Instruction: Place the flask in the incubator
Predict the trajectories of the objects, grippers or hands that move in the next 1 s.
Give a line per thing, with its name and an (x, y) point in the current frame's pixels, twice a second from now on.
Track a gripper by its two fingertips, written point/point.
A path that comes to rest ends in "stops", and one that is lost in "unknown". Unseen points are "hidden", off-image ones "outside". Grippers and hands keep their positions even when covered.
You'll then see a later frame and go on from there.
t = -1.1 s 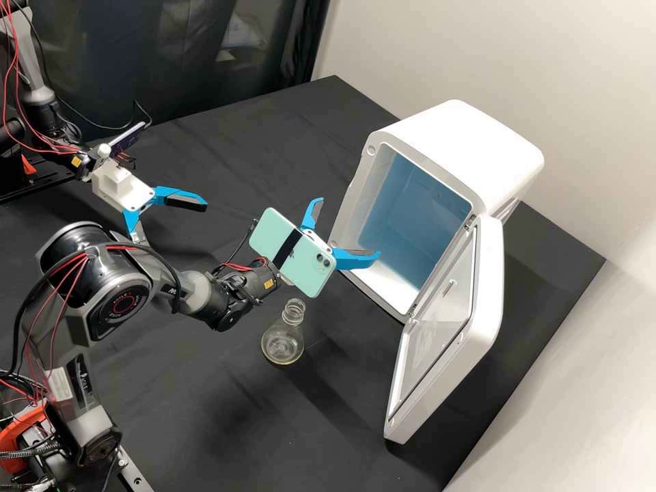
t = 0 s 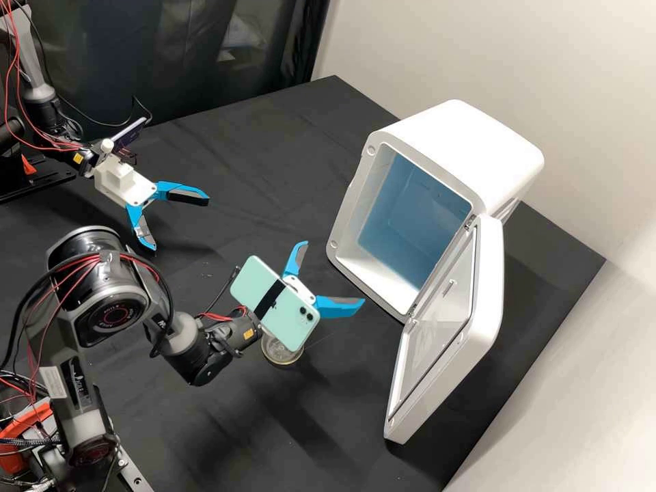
right gripper: (306, 242)/(364, 300) (279, 268)/(335, 324) (285, 287)/(336, 343)

